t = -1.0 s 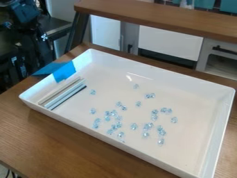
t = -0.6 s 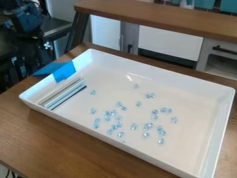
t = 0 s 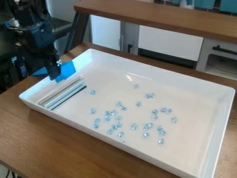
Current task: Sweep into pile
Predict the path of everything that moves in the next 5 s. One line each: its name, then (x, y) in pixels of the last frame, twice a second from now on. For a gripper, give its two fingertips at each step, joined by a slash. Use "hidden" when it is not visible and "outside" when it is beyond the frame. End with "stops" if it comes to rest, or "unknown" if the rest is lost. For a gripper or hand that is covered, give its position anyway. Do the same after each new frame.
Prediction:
silver metal bar: (63, 94) (63, 94) (63, 94) (65, 95) (77, 100) (91, 106) (107, 115) (124, 124) (146, 135) (156, 134) (135, 107)
blue crystal beads: (132, 116) (132, 116) (132, 116) (132, 116) (133, 116) (135, 118) (140, 122) (145, 126) (161, 136) (176, 143) (178, 142)
black robot gripper: (34, 73)/(53, 80) (39, 82)/(58, 91) (43, 92)/(61, 100) (49, 99)/(64, 108) (61, 107)/(71, 113) (76, 115)/(86, 121) (94, 124)/(105, 131) (112, 134)/(124, 140) (135, 145)/(148, 152) (146, 144)/(161, 151) (126, 114)/(140, 118)

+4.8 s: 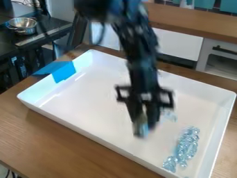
silver metal bar: (143, 118) (122, 89) (107, 78) (108, 87) (118, 93) (137, 100) (153, 105) (169, 115) (178, 129) (164, 120) (132, 83)
blue crystal beads: (178, 142) (178, 142) (178, 142) (178, 142) (179, 142) (180, 142) (182, 143) (184, 145) (183, 151) (180, 156) (178, 156)
white plastic tray: (131, 112) (131, 112) (131, 112) (131, 112) (131, 112) (131, 112) (132, 112) (131, 112) (130, 114) (128, 116) (128, 117)
black robot gripper: (137, 125)/(151, 130) (111, 96)/(122, 101) (93, 84)/(102, 90) (94, 92)/(103, 98) (103, 98)/(112, 104) (122, 105)/(132, 111) (138, 109)/(147, 115) (153, 119)/(160, 126) (161, 133)/(167, 142) (147, 124)/(153, 132) (117, 88)/(125, 94)

